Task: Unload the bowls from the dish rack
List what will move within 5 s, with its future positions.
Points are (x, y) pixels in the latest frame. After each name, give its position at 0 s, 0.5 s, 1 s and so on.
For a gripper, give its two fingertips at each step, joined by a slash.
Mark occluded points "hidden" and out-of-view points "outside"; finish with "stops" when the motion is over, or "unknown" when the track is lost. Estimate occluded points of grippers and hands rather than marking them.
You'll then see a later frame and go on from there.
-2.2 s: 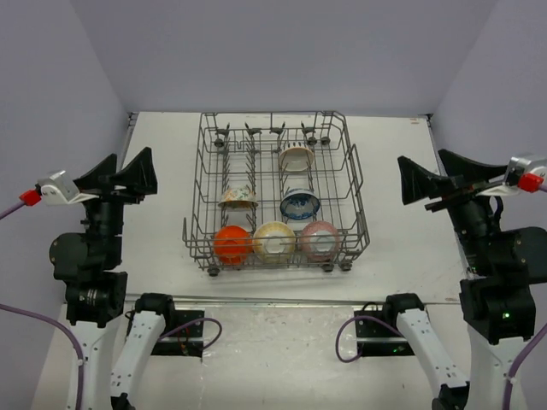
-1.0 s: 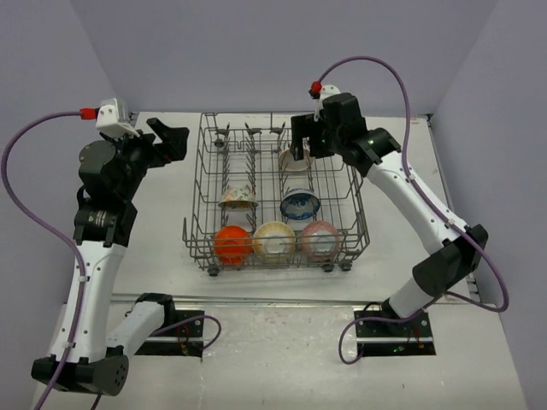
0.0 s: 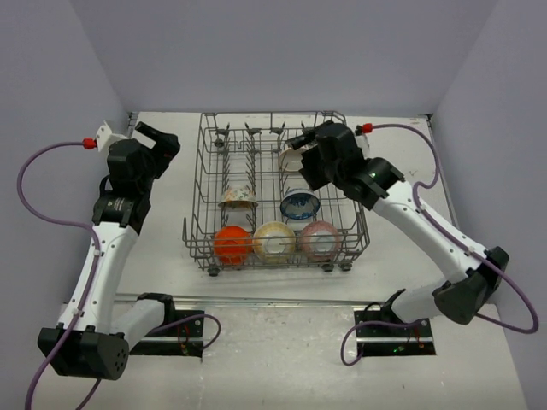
orange bowl: (232, 244) (232, 244) (232, 244) (232, 244) (232, 244) (235, 247) (239, 251) (240, 252) (240, 252) (241, 250) (243, 247)
robot's left gripper: (157, 158)/(174, 136) (152, 119)/(168, 94) (154, 117)/(170, 93) (153, 117)/(170, 93) (151, 116)/(168, 92) (153, 119)/(170, 96) (164, 161)/(180, 142) (165, 166)/(182, 148) (170, 175)/(185, 161) (172, 179)/(187, 166) (173, 179)/(188, 165)
robot's right gripper: (289, 141)/(301, 168) (291, 185)/(299, 209) (297, 184)/(303, 205) (295, 182)/(300, 201) (297, 188)/(297, 192) (296, 190)/(297, 191) (302, 193)/(302, 194) (294, 192)/(294, 193) (293, 194)/(294, 195) (293, 194)/(293, 195) (291, 186)/(292, 187)

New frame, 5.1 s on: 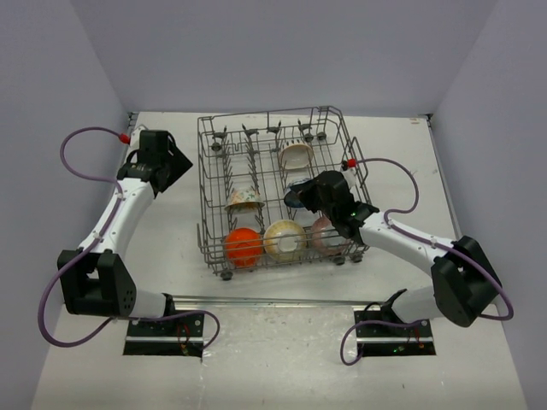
blue patterned bowl: (303, 193) (303, 188) (296, 162) (320, 154) (346, 146) (374, 141) (406, 177) (429, 216) (429, 225) stops
robot's left gripper: (173, 178)/(188, 165) (176, 179)/(191, 166) (178, 177)/(193, 164) (176, 165)/(192, 151) (172, 137)/(188, 123) (182, 136)/(196, 123) (186, 132)/(200, 119) (189, 133)/(203, 121) (190, 134)/(204, 122) (189, 137)/(204, 124) (190, 140)/(205, 128)
robot's right gripper: (291, 186)/(292, 187) (291, 180)/(292, 180) (290, 158)/(290, 158) (292, 138)/(292, 138) (321, 140)/(321, 140) (370, 133)/(370, 134) (413, 167)/(413, 168) (421, 199)/(421, 199) (420, 211)/(420, 211) (418, 211)/(422, 214) (418, 188)/(429, 196)

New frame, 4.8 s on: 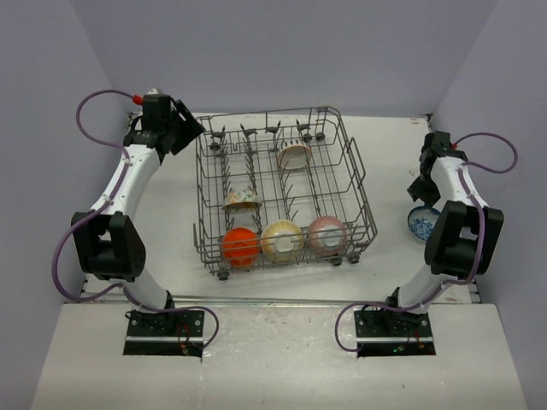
robot's left gripper: (190, 140)/(204, 128) (193, 146)/(208, 134) (200, 148)/(217, 139) (185, 151)/(205, 142) (182, 153)/(202, 145) (188, 165)/(198, 162) (198, 163)/(198, 163) (198, 163)/(198, 163) (197, 162)/(197, 162) (198, 162)/(198, 162) (199, 157)/(199, 157)
robot's right gripper: (417, 201)/(426, 208) (368, 92)/(389, 104) (271, 102)/(282, 119) (285, 123)/(291, 140) (287, 132)/(292, 147) (284, 136)/(290, 151) (286, 138)/(292, 154) (288, 139)/(293, 155) (291, 135)/(294, 145) (288, 142)/(288, 142) (284, 135)/(284, 136)

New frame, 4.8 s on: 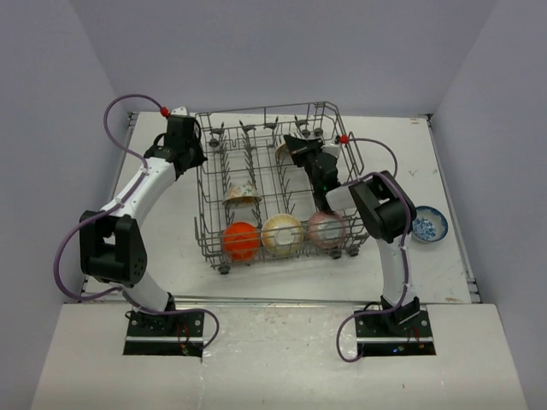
cream striped bowl: (292, 150) (291, 146) (281, 129) (288, 101) (375, 108) (432, 170) (423, 179) (420, 180) stops
robot's right gripper: (285, 137)/(285, 137) (282, 139)/(282, 139) (274, 125)/(274, 125) (274, 97)/(274, 98) (367, 96)/(367, 96) (425, 170)/(425, 171) (408, 170)/(409, 170) (406, 176)/(406, 177) (402, 175)/(409, 178) (392, 124)/(404, 129) (292, 114)/(300, 126)

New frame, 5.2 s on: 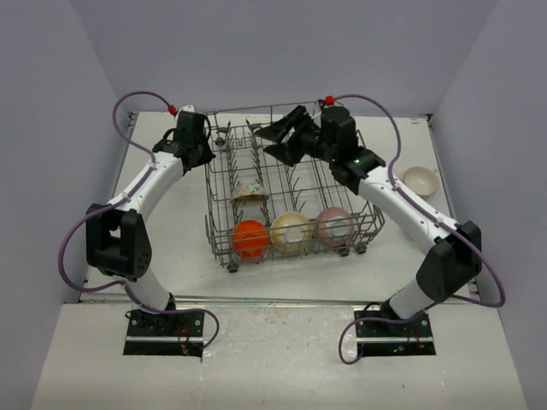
yellow bowl: (291, 232) (292, 232) (292, 232) (292, 231) (293, 232) (294, 232) (296, 234) stops
pink bowl: (335, 226) (336, 226) (336, 226) (336, 226) (337, 226) (338, 226) (341, 228) stops
robot's right gripper: (258, 132)/(266, 147) (246, 176)/(250, 189) (247, 181)/(250, 195) (242, 186)/(249, 199) (248, 191)/(255, 203) (245, 188)/(251, 198) (244, 190)/(245, 194) (249, 195)/(250, 195) (249, 195)/(249, 195) (236, 190)/(243, 196) (238, 188)/(251, 197)

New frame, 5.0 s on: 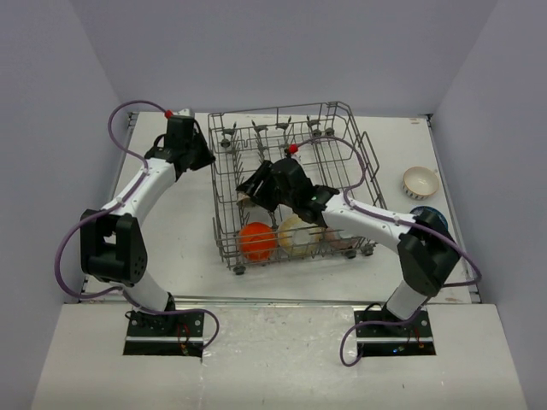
yellow bowl: (298, 235) (298, 235) (298, 235) (298, 235) (298, 235) (297, 234) (297, 234) (297, 234) (296, 234) (301, 236) (309, 239)
robot's left gripper: (214, 159)/(214, 159) (214, 158)/(214, 158) (214, 158)/(214, 158) (214, 158)/(214, 158) (214, 158)/(214, 158) (214, 157)/(214, 157) (213, 157)/(213, 157) (213, 156)/(213, 156) (213, 156)/(213, 156) (215, 157)/(215, 157) (225, 160)/(225, 160)
robot's right gripper: (238, 189)/(250, 197) (253, 165)/(273, 166) (288, 207)/(302, 199) (272, 207)/(286, 197) (259, 207)/(272, 196) (260, 210)/(272, 199) (259, 199)/(272, 187) (252, 196)/(265, 184) (259, 196)/(269, 185) (269, 179)/(270, 178) (274, 160)/(275, 159)

